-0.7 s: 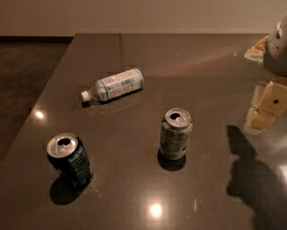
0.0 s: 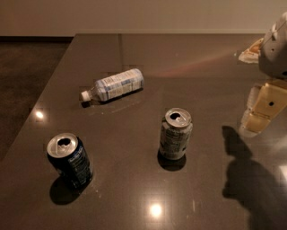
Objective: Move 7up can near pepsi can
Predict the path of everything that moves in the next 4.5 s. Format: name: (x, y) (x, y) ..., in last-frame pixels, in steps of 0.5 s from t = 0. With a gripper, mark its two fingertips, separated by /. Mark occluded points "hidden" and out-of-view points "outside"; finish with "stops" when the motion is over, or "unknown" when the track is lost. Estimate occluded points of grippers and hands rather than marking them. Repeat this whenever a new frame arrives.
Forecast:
silver and green 7up can: (175, 134) (175, 134) (175, 134) (175, 134) (174, 137) (166, 140) (146, 140) (121, 148) (110, 153) (106, 156)
robot gripper: (240, 58)/(245, 134) (214, 70)/(221, 147) (188, 82)/(196, 160) (172, 92)/(180, 164) (164, 106)/(170, 154) (154, 116)/(157, 144) (133, 117)/(136, 146) (105, 124)/(110, 155) (93, 130)/(98, 163) (88, 134)/(93, 167)

